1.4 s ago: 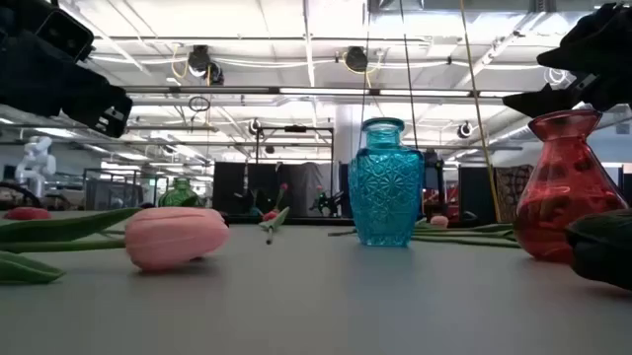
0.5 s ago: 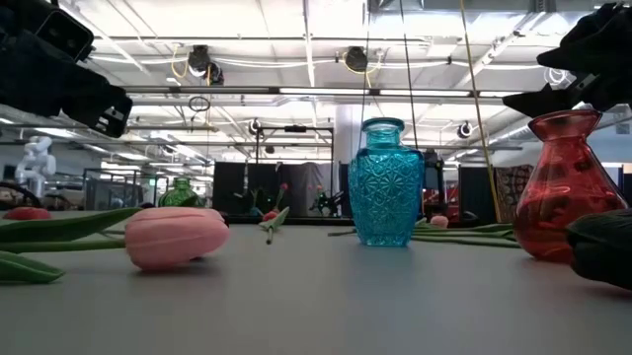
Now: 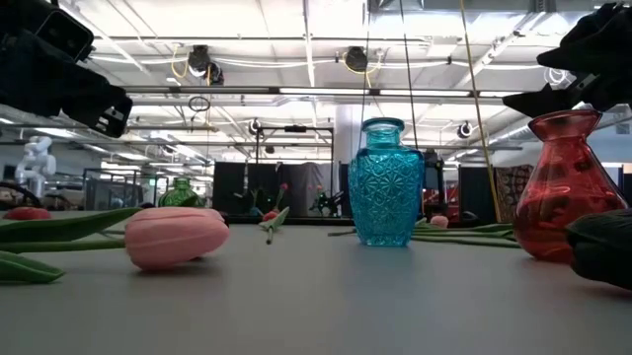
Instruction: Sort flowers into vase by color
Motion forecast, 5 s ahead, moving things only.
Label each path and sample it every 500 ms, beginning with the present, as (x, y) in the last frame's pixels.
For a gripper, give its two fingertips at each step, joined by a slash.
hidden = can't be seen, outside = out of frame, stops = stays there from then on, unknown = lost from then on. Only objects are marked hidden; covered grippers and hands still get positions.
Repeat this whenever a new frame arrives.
robot's right gripper: (535, 77)/(503, 113) (535, 77)/(503, 113) (535, 77)/(503, 113) (521, 55)/(502, 105) (503, 6)/(496, 58) outside/(485, 10) outside outside/(528, 30) (502, 30)/(539, 57) (467, 68)/(514, 84) (484, 112)/(535, 113)

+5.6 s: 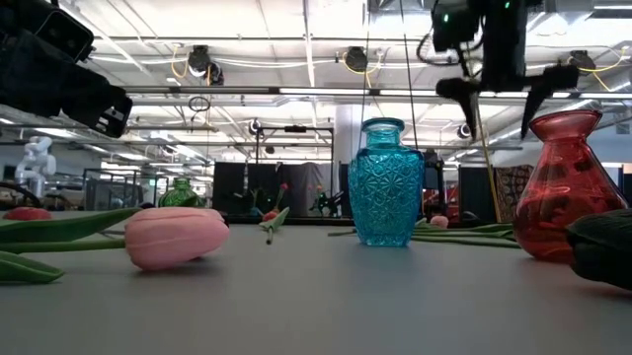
tulip with green stem: (517, 230) (517, 230) (517, 230) (517, 230) (517, 230) (517, 230) (517, 230) (517, 230) (517, 230) (517, 228) (504, 186)
robot's right gripper: (475, 152)/(520, 152) (493, 193)/(541, 192) (486, 217)/(530, 223) (494, 230)/(540, 236) (491, 238)/(536, 246) (482, 244)/(525, 253) (483, 246)/(526, 254) (498, 250)/(523, 254) (508, 251)/(511, 252) (504, 247)/(504, 247) (484, 218)/(485, 218)

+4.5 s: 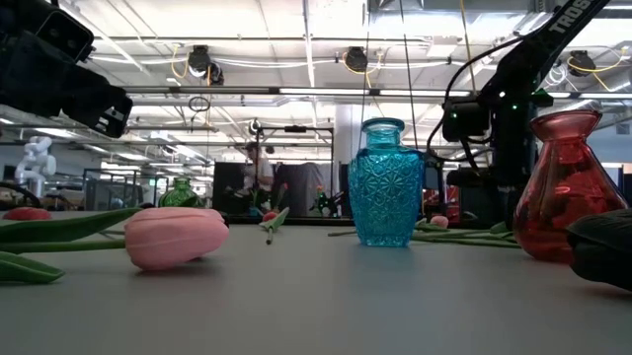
tulip with green stem: (517, 228) (504, 186) (491, 145) (477, 99) (464, 49) hidden (554, 2) (568, 3) (577, 4) (592, 5) (597, 5)
robot's right gripper: (504, 247)/(504, 247) (484, 218)/(485, 218) (473, 172)/(473, 172) (460, 116)/(460, 116) (450, 48)/(450, 48) outside outside outside outside outside outside

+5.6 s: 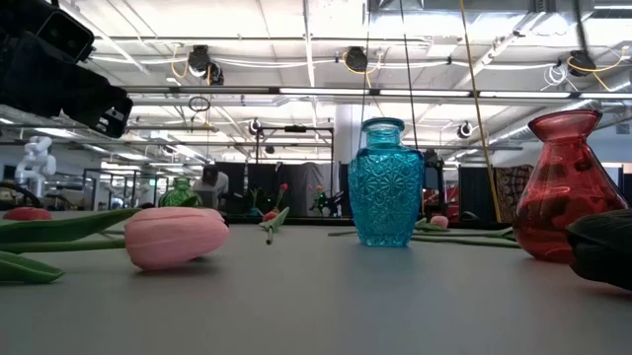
tulip with green stem: (577, 5) (570, 9) (562, 13) (555, 21) (554, 36) (564, 67) (567, 83) (567, 91) (577, 96) (584, 97) (588, 97)

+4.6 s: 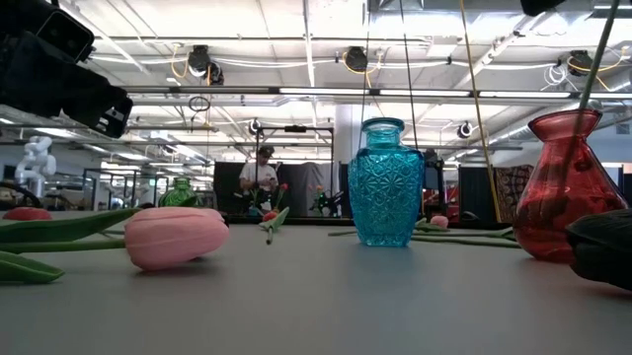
robot's left gripper: (117, 97)/(97, 85) (117, 97)/(97, 85) (117, 97)/(97, 85) (117, 97)/(97, 85) (117, 97)/(97, 85) (117, 97)/(97, 85) (117, 97)/(97, 85) (117, 97)/(97, 85) (117, 97)/(97, 85) (127, 100)/(108, 91) (127, 100)/(108, 91)
robot's right gripper: outside outside outside/(615, 6) outside/(607, 2) outside outside/(545, 1) outside outside/(488, 22) (468, 43)/(475, 67) (466, 48)/(472, 72) (469, 36)/(473, 61)

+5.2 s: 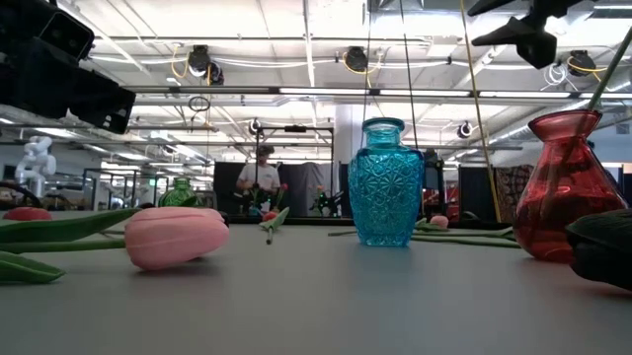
robot's right gripper: (465, 28)/(469, 54) outside/(472, 16) outside outside outside outside outside outside outside outside outside

